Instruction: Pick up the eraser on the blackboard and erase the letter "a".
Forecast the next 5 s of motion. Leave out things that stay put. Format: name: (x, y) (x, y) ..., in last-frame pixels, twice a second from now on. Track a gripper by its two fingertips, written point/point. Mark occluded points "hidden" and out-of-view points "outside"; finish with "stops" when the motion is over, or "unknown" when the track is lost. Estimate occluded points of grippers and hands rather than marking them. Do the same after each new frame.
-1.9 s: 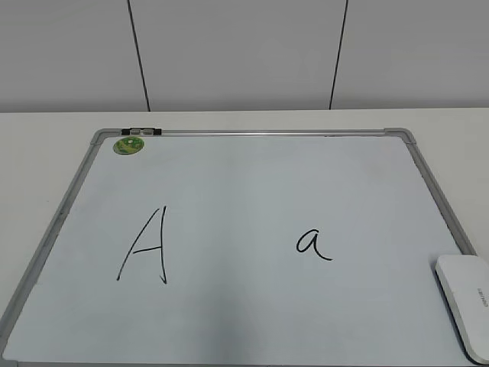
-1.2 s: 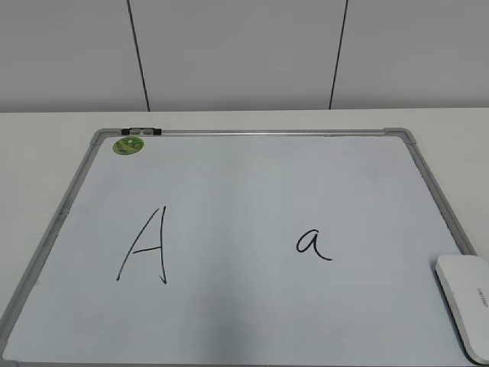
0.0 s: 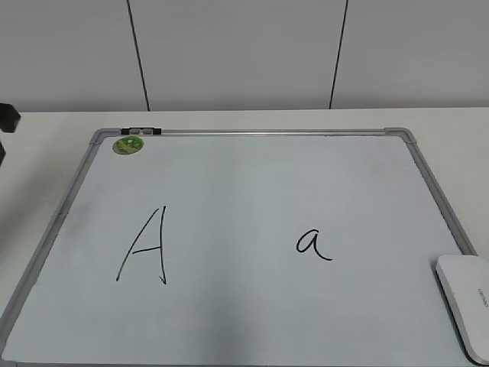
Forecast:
robot's left gripper: outside/(19, 142) (43, 185)/(62, 186) (37, 187)/(56, 188) (52, 205)/(70, 205) (56, 209)/(73, 208) (66, 208)/(68, 208) stops
robot's right gripper: outside outside outside outside outside outside outside outside (479, 301)/outside (454, 309)/outside (446, 313)/outside

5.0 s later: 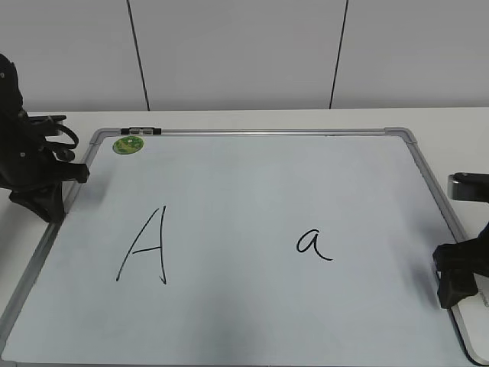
white board eraser: (476, 308) (476, 308) (471, 300) (416, 255) (373, 243) (318, 253) (261, 257) (337, 226) (413, 195) (450, 184) (437, 199)
robot's right gripper: (446, 312)/outside (453, 314)/outside (447, 303)/outside (388, 256)/(430, 253) (343, 249)/(380, 244) (296, 262)/(330, 248) (231, 264)/(265, 250) (283, 157)/(319, 149) (407, 164)/(448, 164) (428, 200)/(466, 200) (411, 208)/(448, 210)

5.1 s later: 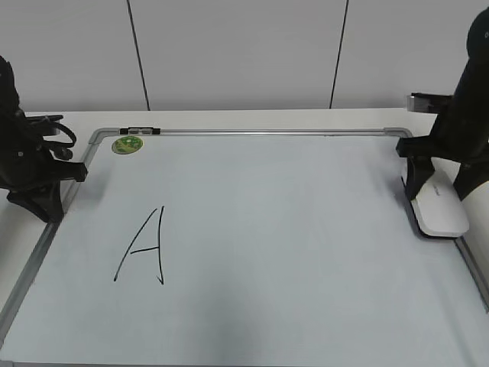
white board eraser: (435, 201) (424, 196) stops
robot's left gripper: (66, 208)/(70, 208) (66, 208)/(70, 208) (66, 208)/(70, 208) (59, 206)/(71, 205) (14, 168)/(61, 168) outside/(24, 142) outside outside outside stops
robot's right gripper: (409, 199)/(446, 202) (400, 194)/(435, 196) (398, 194)/(437, 197) (399, 177)/(442, 179) (411, 139)/(452, 142) (424, 117)/(463, 122) (408, 144)/(451, 144) (481, 243)/outside outside stops

